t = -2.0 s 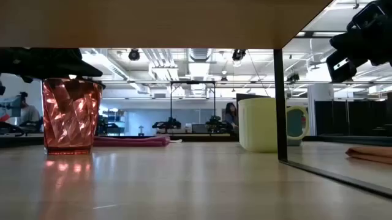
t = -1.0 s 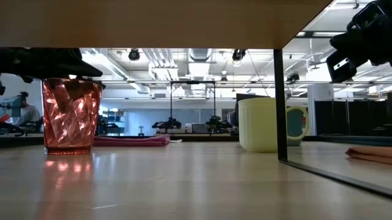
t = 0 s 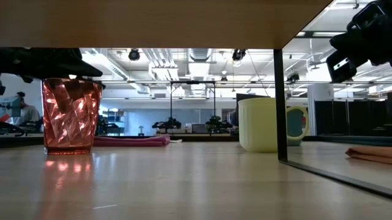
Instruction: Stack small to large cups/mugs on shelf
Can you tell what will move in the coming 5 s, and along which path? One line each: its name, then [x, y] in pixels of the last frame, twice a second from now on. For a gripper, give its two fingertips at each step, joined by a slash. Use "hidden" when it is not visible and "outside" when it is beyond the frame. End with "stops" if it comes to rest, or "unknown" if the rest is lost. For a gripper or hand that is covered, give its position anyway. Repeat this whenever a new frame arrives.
right gripper: [330, 42]/[333, 38] [330, 42]/[333, 38] [330, 42]/[333, 38] [330, 42]/[333, 38] [330, 42]/[333, 38] [316, 21]/[319, 16] [319, 9]/[323, 5] [313, 18]/[317, 15] [311, 18]/[317, 10] [301, 48]/[301, 33] [297, 84]/[286, 76]

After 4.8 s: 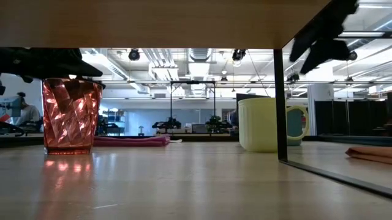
pale yellow mug: [269, 125] [269, 125] [269, 125] [265, 111] hidden hidden hidden hidden hidden hidden hidden
left gripper: [102, 74]/[105, 87] [102, 74]/[105, 87] [102, 74]/[105, 87] [102, 74]/[105, 87] [102, 74]/[105, 87] [102, 74]/[105, 87] [102, 73]/[105, 86] [104, 62]/[107, 76] [107, 47]/[110, 64] outside outside
right gripper: [301, 74]/[291, 61] [291, 99]/[278, 97] [282, 111]/[276, 112] [276, 97]/[271, 98] outside outside outside outside outside outside outside

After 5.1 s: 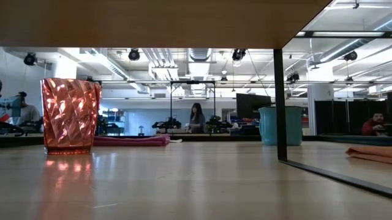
teal mug: [281, 126] [281, 126] [281, 126] [281, 126] [281, 126] [281, 126] [269, 100] hidden hidden hidden hidden
right gripper: outside outside outside [286, 67]/[275, 57] [275, 91]/[271, 86] [265, 114]/[267, 115] [250, 89]/[253, 91] outside outside outside outside

